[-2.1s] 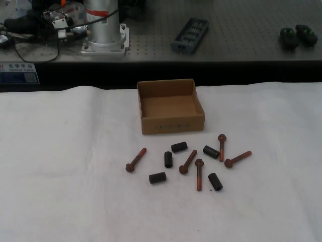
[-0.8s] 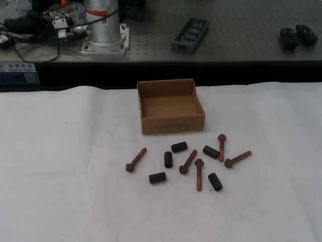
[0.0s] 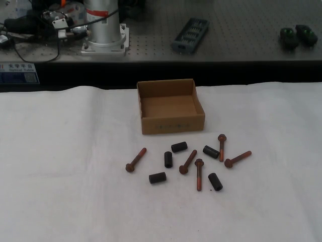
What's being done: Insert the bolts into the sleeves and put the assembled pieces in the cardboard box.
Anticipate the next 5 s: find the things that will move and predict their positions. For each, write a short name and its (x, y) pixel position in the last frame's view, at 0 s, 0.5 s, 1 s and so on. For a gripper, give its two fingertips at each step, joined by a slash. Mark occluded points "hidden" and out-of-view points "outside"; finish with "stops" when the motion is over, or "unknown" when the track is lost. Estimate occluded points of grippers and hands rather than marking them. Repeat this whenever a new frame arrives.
robot's right gripper: outside outside outside (298, 150)/(309, 143) (252, 133)/(254, 122) (233, 157)/(230, 145) (246, 170)/(242, 158) (240, 170)/(235, 159) (240, 172)/(235, 161) (237, 171)/(235, 167) (237, 164)/(236, 162)

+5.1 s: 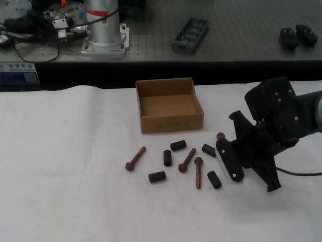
rusty bolt: hidden (251, 122) (276, 139) (301, 156) (321, 171) (321, 172) (320, 174) (313, 171) (280, 149) (247, 127) (219, 108)
black cylindrical sleeve: (157, 177) (157, 177) (157, 177) (157, 177) (158, 178) (158, 179) (159, 181) (161, 181) (169, 175) (178, 168) (185, 161)
robot's left gripper: outside (18, 234)/(21, 232) (37, 219)/(43, 220) (116, 169)/(124, 183) (154, 154)/(158, 167) (164, 164)/(168, 177) (162, 172)/(166, 185) (164, 177)/(166, 184) (173, 174)/(175, 181) (178, 158)/(184, 164) (185, 161)/(192, 164)
robot's right gripper: (237, 163)/(236, 160) (251, 134)/(252, 131) (312, 161)/(315, 158) outside outside outside outside outside outside (257, 143)/(260, 143) (216, 87)/(218, 89)

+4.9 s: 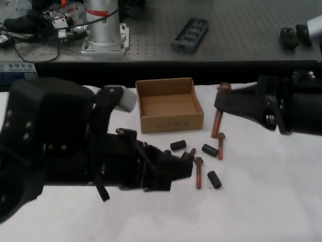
rusty bolt: (220, 109) (216, 102) (212, 94) (209, 88) (210, 92) (208, 95) (206, 98) (205, 101) (201, 104) (191, 106) (186, 103)
black cylindrical sleeve: (184, 163) (188, 151) (192, 138) (197, 131) (198, 130) (198, 124) (198, 120) (199, 116) (197, 110) (194, 101) (190, 93)
robot's left gripper: (183, 168)/(189, 173) (195, 128)/(201, 130) (195, 128)/(201, 130) (197, 132)/(203, 133) (198, 131)/(204, 132) (196, 123)/(202, 125) (194, 118)/(201, 120) (196, 112)/(202, 113) (195, 111)/(202, 112) (194, 116)/(201, 118) (188, 93)/(195, 94)
robot's right gripper: (217, 96)/(219, 98) (205, 79)/(206, 81) (210, 76)/(212, 78) (211, 75)/(213, 77) (212, 81)/(213, 82) (210, 83)/(211, 85) (209, 85)/(210, 86) (204, 96)/(205, 98) (199, 91)/(206, 100) (199, 109)/(207, 115) (198, 121)/(207, 125)

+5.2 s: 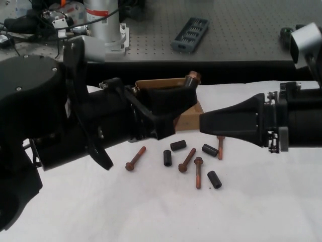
rusty bolt: (184, 99) (167, 104) (176, 98) (175, 111) (179, 112) (184, 113) stops
black cylindrical sleeve: (189, 89) (171, 95) (179, 93) (177, 109) (182, 110) (188, 111) stops
robot's left gripper: (184, 91)/(192, 93) (159, 95)/(166, 96) (181, 89)/(187, 89) (174, 91)/(186, 91) (174, 94)/(175, 94) (150, 107)/(150, 107) (103, 198)/(103, 198) (75, 185)/(75, 185) (76, 177)/(76, 177) (76, 178)/(76, 178) (69, 174)/(70, 174)
robot's right gripper: (207, 124)/(215, 128) (250, 132)/(250, 133) (256, 129)/(257, 130) (256, 130)/(256, 130) (256, 130)/(256, 130) (257, 142)/(257, 143) (257, 143)/(258, 143) (254, 159)/(255, 159) (224, 170)/(235, 170) (218, 176)/(229, 174) (216, 179)/(226, 175)

